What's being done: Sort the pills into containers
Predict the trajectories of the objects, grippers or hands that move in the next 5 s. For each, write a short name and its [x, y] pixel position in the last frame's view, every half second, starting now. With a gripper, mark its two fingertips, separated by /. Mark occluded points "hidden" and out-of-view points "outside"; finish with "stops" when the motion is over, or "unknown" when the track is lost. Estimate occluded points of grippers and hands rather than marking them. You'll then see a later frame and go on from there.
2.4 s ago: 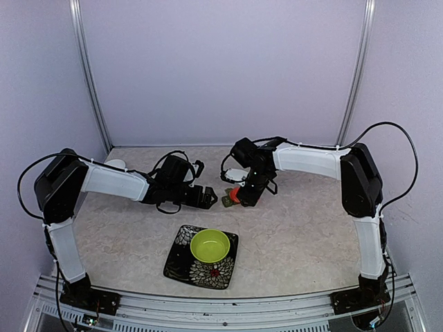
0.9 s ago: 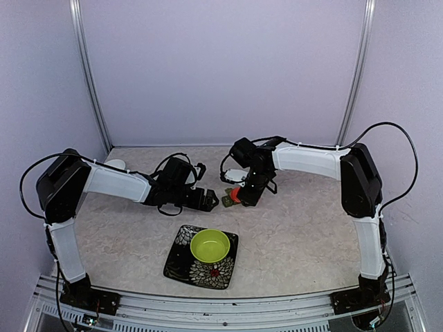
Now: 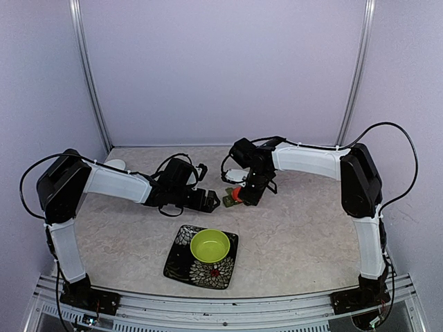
orange pill bottle: [244, 193] [245, 193] [246, 193] [247, 193] [249, 194] [249, 195] [250, 196] [251, 195] [251, 194] [255, 195] [258, 193]
robot's right gripper: [246, 203]/[252, 192] [247, 204]/[253, 192] [248, 203]/[254, 192] [251, 204]/[255, 192] [252, 203]/[257, 191] [254, 203]/[257, 190] [255, 204]/[258, 192] [255, 202]/[258, 189] [254, 200]/[258, 187] [256, 203]/[261, 190] [255, 203]/[264, 192]

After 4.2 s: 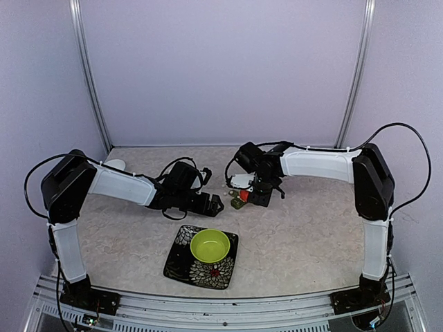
orange pill bottle: [253, 196] [256, 194] [260, 192] [273, 183] [274, 184] [272, 187] [269, 189] [266, 192] stops
robot's left gripper: [202, 203]/[224, 207] [202, 202]/[224, 207] [200, 190]/[222, 194] [202, 169]/[224, 172] [227, 162]/[243, 167] [244, 164]/[252, 168] [252, 171]/[257, 174] [251, 175]/[256, 178] [251, 175]/[256, 177] [252, 177]/[255, 179] [249, 182]/[252, 183]
robot's right gripper: [256, 203]/[259, 190] [256, 207]/[262, 194] [256, 201]/[266, 191] [264, 191]/[274, 180] [262, 195]/[269, 180] [258, 199]/[264, 182] [256, 201]/[262, 185] stops

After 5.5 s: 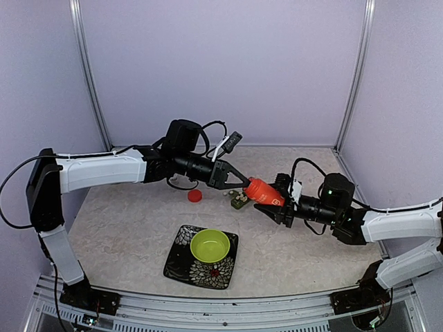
orange pill bottle: [264, 192] [260, 195] [257, 196] [257, 200] [259, 205] [260, 209] [262, 208] stops
robot's left gripper: [250, 184]/[250, 184] [248, 186]/[248, 186] [245, 190]/[245, 190] [246, 188]/[246, 188] [253, 191]/[253, 191] [255, 199]/[255, 199] [254, 195]/[263, 202] [241, 169]/[264, 181] [203, 168]/[224, 173] [210, 177]/[225, 181] [214, 181]/[226, 186]
robot's right gripper: [255, 204]/[261, 188] [252, 206]/[258, 190] [248, 209]/[258, 186] [264, 212]/[281, 188] [279, 212]/[301, 193] [286, 210]/[309, 193] [286, 208]/[310, 192] [284, 210]/[308, 193] stops

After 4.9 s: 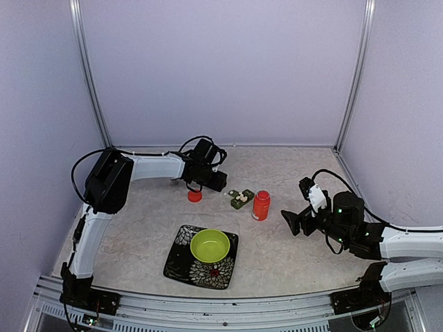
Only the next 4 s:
robot's left gripper: [214, 180]/[227, 185] [218, 183]/[228, 187] [223, 184]/[226, 185] [224, 184]/[225, 185] [229, 166]/[232, 167] [221, 184]/[226, 186] [222, 183]/[229, 186] [225, 185]/[229, 186] [228, 185]/[229, 186]

